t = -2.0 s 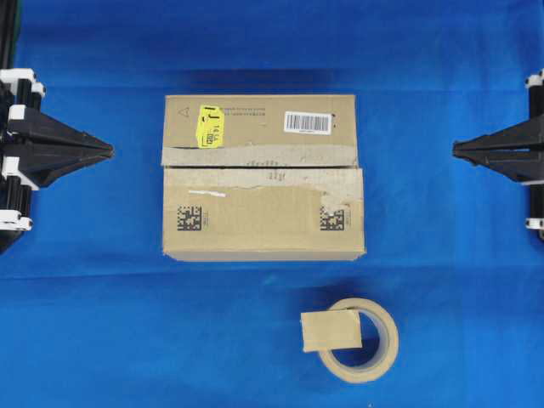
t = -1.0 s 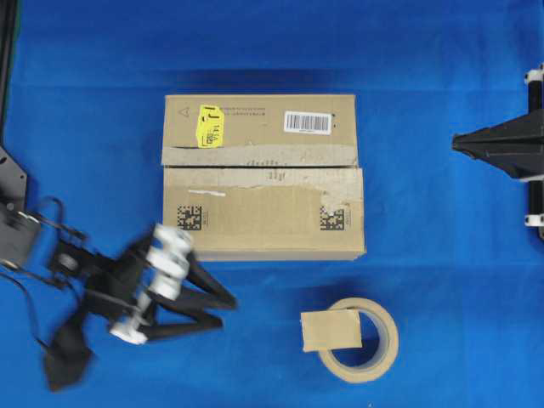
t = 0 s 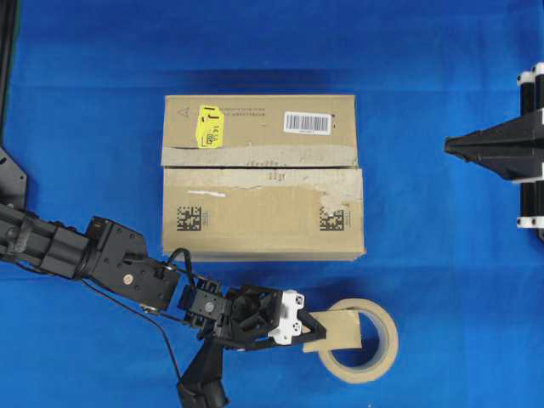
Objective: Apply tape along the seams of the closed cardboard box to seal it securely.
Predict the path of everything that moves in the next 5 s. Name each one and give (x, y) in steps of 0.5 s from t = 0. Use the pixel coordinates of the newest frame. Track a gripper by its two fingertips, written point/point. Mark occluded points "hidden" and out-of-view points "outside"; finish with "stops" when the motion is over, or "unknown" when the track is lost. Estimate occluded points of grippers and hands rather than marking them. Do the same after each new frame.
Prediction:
beige tape piece: (332, 330) (332, 330) (322, 329) (310, 291) (296, 234) (284, 174) (273, 167) (269, 167) stops
robot's left gripper: (328, 342)/(303, 346) (314, 340)/(308, 341) (305, 339)/(302, 339) (302, 316)/(300, 317) (280, 244)/(278, 245) (270, 184)/(268, 184) (259, 175)/(257, 176) (253, 178)/(250, 179) stops
robot's right gripper: (455, 159)/(453, 138) (452, 160)/(450, 140) (452, 160)/(450, 140) (451, 161)/(450, 141) (457, 160)/(456, 140) (453, 160)/(452, 140) (437, 162)/(436, 142) (387, 163)/(386, 144) (303, 164)/(306, 109) (285, 166)/(289, 121) (277, 179)/(280, 138)

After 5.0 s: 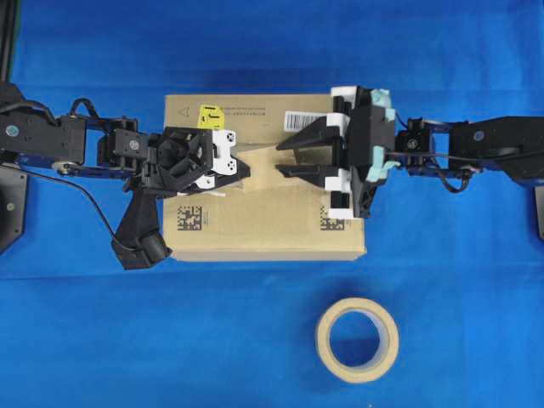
robot's left gripper: (250, 178)/(248, 179) (249, 173)/(247, 174) (249, 172)/(246, 174) (262, 164)/(235, 176) (261, 168)/(230, 180) (255, 169)/(223, 181) (248, 150)/(224, 169) (249, 165)/(248, 168) (268, 165)/(268, 168) (257, 157)/(257, 160) (225, 157)/(225, 160)
robot's right gripper: (277, 179)/(280, 138) (279, 183)/(281, 143) (279, 184)/(281, 143) (281, 185)/(284, 145) (284, 187)/(287, 148) (285, 188)/(287, 148) (291, 186)/(293, 144) (283, 150)/(284, 133) (250, 151)/(251, 135) (249, 160)/(251, 145) (273, 171)/(274, 158)

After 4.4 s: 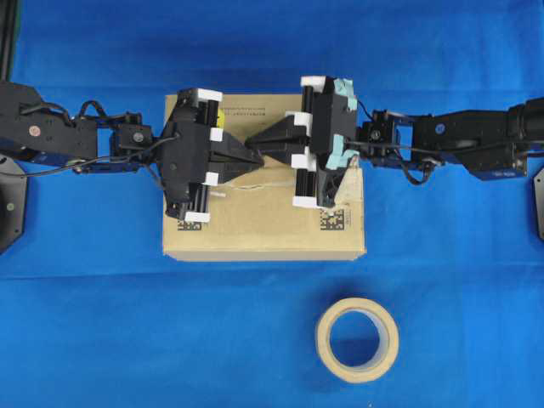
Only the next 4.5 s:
robot's left gripper: (263, 157)/(263, 160) (231, 156)/(231, 159) (215, 157)/(215, 160) (243, 163)/(243, 166) (263, 174)/(262, 177) (240, 183)/(240, 186) (227, 184)/(227, 187) (212, 176)/(213, 179) (159, 165)/(159, 168) (113, 170)/(113, 173)
robot's right gripper: (247, 155)/(249, 141) (268, 171)/(270, 157) (288, 171)/(290, 157) (280, 155)/(282, 139) (244, 163)/(246, 149) (254, 181)/(256, 167) (287, 197)/(289, 183) (305, 190)/(307, 176) (375, 173)/(375, 157) (421, 183)/(421, 168)

